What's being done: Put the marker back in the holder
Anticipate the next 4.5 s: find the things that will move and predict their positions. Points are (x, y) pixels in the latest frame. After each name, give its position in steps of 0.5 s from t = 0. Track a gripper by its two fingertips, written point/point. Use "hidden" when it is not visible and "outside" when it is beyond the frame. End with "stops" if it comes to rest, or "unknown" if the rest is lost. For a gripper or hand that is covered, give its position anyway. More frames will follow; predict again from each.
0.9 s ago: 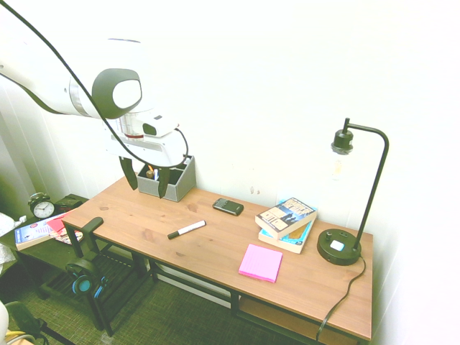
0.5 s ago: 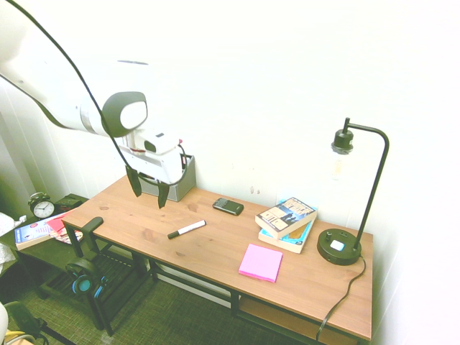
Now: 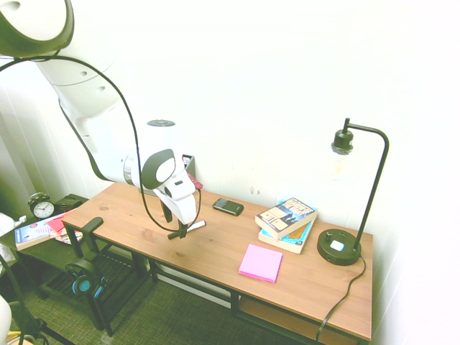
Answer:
white marker with black cap: (187, 230) (187, 230) (187, 230) (186, 227) (185, 224) (169, 193) (154, 162) (157, 165) (159, 168) (162, 170)
gripper: (182, 235)/(170, 221) (186, 237)/(175, 221) (183, 234)/(176, 224) (180, 231)/(178, 228) (178, 221)/(177, 219) (163, 172)/(162, 170) (148, 164)/(148, 162) (156, 177)/(156, 176) (159, 176)/(159, 175) (155, 167)/(151, 156)

